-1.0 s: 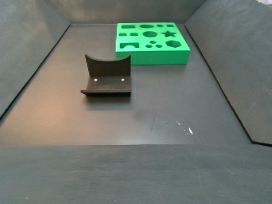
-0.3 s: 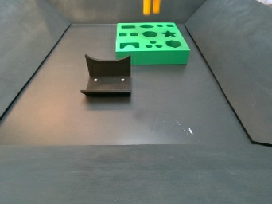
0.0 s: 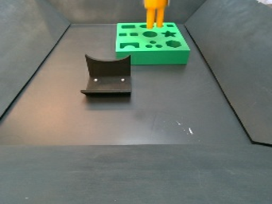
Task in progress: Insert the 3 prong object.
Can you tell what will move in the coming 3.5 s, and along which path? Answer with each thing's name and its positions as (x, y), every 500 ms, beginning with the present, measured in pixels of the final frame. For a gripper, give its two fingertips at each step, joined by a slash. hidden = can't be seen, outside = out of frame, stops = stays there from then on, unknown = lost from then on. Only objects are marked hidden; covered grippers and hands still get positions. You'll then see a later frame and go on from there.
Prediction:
orange three-prong peg: (155, 7) (158, 19) (157, 25) (154, 26) (155, 27) (156, 29) (156, 33) (156, 35)
robot gripper: (144, 5)/(168, 6) (148, 18)/(171, 19) (146, 24)/(169, 26) (143, 24)/(165, 28) (145, 24)/(166, 29) (146, 27)/(167, 32) (146, 31)/(167, 36) (146, 34)/(167, 39)

